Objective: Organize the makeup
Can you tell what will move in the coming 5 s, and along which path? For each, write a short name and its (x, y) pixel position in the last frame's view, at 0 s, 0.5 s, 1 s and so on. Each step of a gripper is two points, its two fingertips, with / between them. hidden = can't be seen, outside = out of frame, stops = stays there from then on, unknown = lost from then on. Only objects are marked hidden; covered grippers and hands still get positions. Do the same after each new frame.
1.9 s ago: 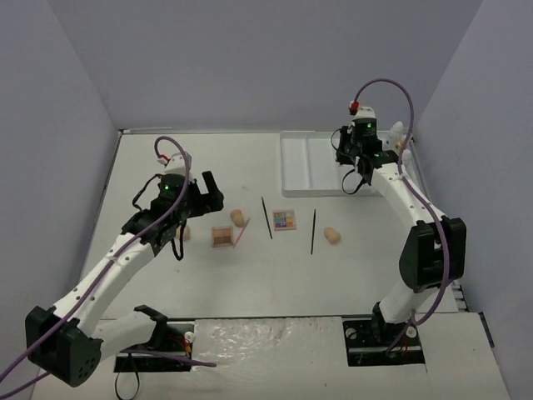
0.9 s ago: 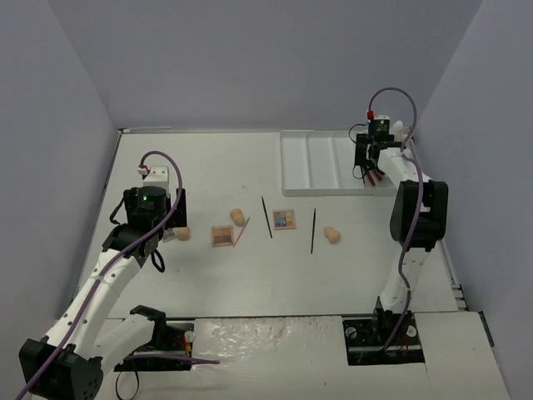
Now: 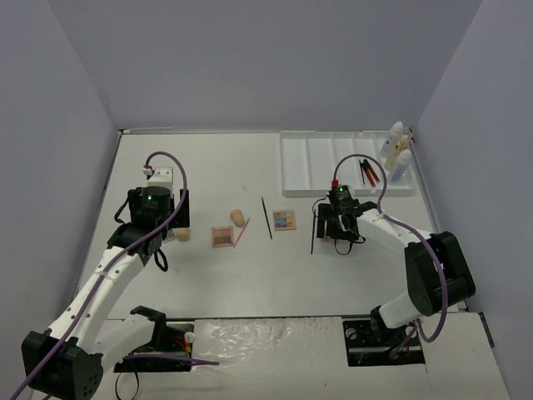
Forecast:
beige makeup sponge: (332, 235) hidden hidden hidden hidden (345, 155) (345, 155) (345, 155) (345, 155) hidden hidden
robot's right gripper: (321, 236)/(342, 238) (333, 225)/(336, 225) (349, 152)/(352, 153) (347, 153)/(350, 153) (339, 156)/(353, 157) (323, 135)/(344, 134) (235, 205)/(252, 192) (229, 223)/(243, 214) (241, 210)/(243, 208) (333, 160)/(337, 160) (346, 166)/(351, 166)

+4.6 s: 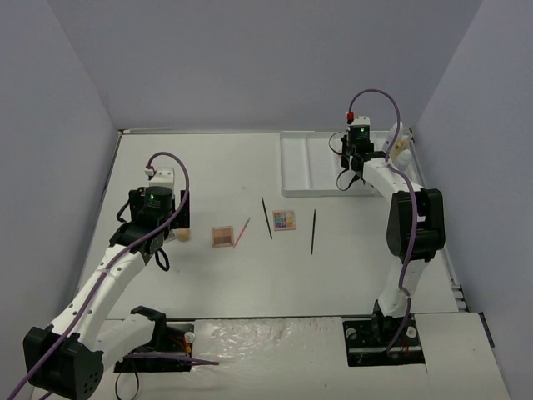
beige makeup sponge: (183, 233) (183, 233) (183, 233) (183, 233) (185, 232) (187, 227) (208, 204) (229, 191) (236, 190) (288, 172) (336, 175)
robot's left gripper: (146, 213)/(180, 213) (150, 214)/(183, 215) (158, 219)/(190, 220) (173, 226)/(200, 226) (176, 232)/(196, 232) (181, 234)/(187, 234) (200, 204)/(203, 205) (230, 195)/(232, 196) (234, 193)/(237, 194) (199, 199)/(227, 202) (151, 209)/(184, 207)
robot's right gripper: (346, 161)/(350, 161) (343, 169)/(351, 170) (340, 164)/(355, 165) (333, 142)/(360, 149) (328, 160)/(354, 167) (325, 163)/(350, 169) (279, 168)/(302, 163) (232, 187)/(249, 179) (234, 185)/(237, 184) (282, 166)/(285, 166) (346, 168)/(349, 169)

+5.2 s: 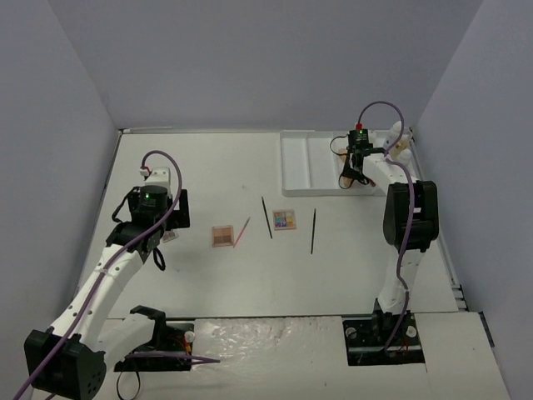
thin black makeup brush: (313, 231) (313, 231) (313, 231) (313, 231) (317, 232) (339, 166) (330, 170) hidden hidden (321, 173) (321, 173)
thin black makeup brush: (266, 217) (266, 217) (266, 217) (266, 217) (266, 217) (266, 217) (266, 217) (266, 217) (266, 217) (266, 217) (274, 204)
robot's right gripper: (349, 177)/(353, 178) (342, 172)/(362, 175) (312, 199)/(333, 201) (307, 224)/(320, 225) (315, 222)/(317, 222) (338, 150)/(340, 151) (327, 165)/(329, 165) (316, 158)/(330, 158) (253, 206)/(266, 201) (257, 218)/(268, 214) (261, 215)/(263, 214)

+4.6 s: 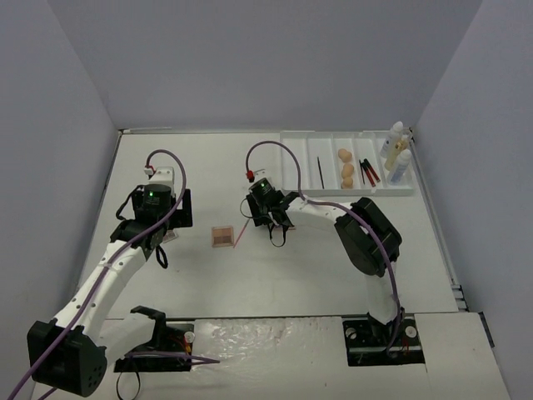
thin black makeup brush: (266, 217) (275, 202) (288, 185) (318, 167) (315, 170) stops
robot's right gripper: (258, 219)/(268, 215) (261, 215)/(263, 214) (291, 172)/(293, 172) (320, 163)/(322, 163) (316, 162)/(324, 163) (256, 192)/(268, 191) (241, 226)/(253, 224) (250, 225)/(253, 224) (278, 205)/(280, 204) (328, 143)/(330, 143) (314, 156)/(333, 153)

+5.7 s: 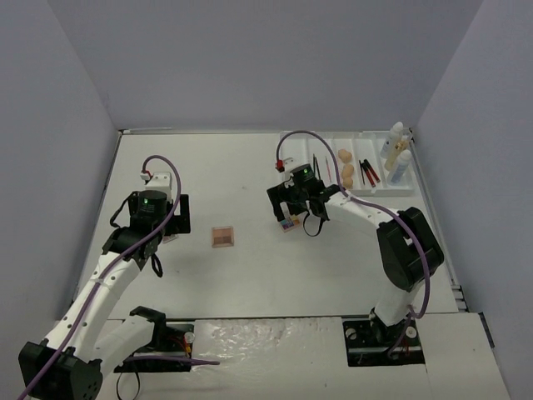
multicolor eyeshadow palette: (289, 220) (289, 220) (289, 220) (288, 201) (290, 162) (294, 160) (294, 164) stops
robot's left gripper: (150, 219)/(183, 218) (151, 218)/(184, 218) (152, 219)/(185, 218) (152, 219)/(185, 218) (152, 219)/(185, 218) (152, 219)/(185, 218) (152, 219)/(185, 218) (148, 218)/(182, 217) (134, 225)/(169, 219) stops
robot's right gripper: (276, 212)/(300, 200) (277, 226)/(301, 215) (280, 225)/(297, 217) (274, 210)/(292, 203) (286, 152)/(306, 149) (286, 160)/(305, 158) (284, 156)/(308, 155) (249, 181)/(277, 174) (218, 235)/(245, 224) (209, 240)/(237, 231) (220, 240)/(244, 232)

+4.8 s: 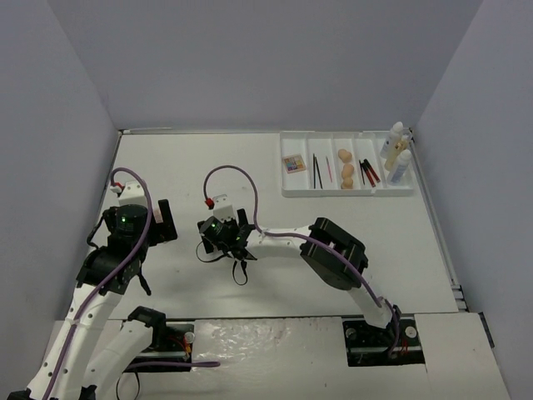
square brown makeup palette: (222, 237) hidden (252, 226) (253, 221) (254, 219) hidden (295, 159) stops
robot's left gripper: (133, 228)/(168, 222) (137, 226)/(172, 219) (139, 227)/(173, 221) (140, 227)/(174, 221) (142, 229)/(176, 223) (143, 229)/(177, 224) (144, 230)/(177, 224) (148, 236)/(180, 228) (147, 234)/(175, 222) (150, 235)/(174, 223) (159, 231)/(171, 224)
robot's right gripper: (213, 240)/(240, 231) (240, 233)/(260, 227) (244, 230)/(268, 217) (244, 227)/(262, 214) (250, 218)/(266, 208) (289, 153)/(308, 150) (291, 159)/(308, 157) (285, 155)/(310, 151) (298, 140)/(327, 140) (304, 171)/(332, 171) (303, 169)/(331, 168)

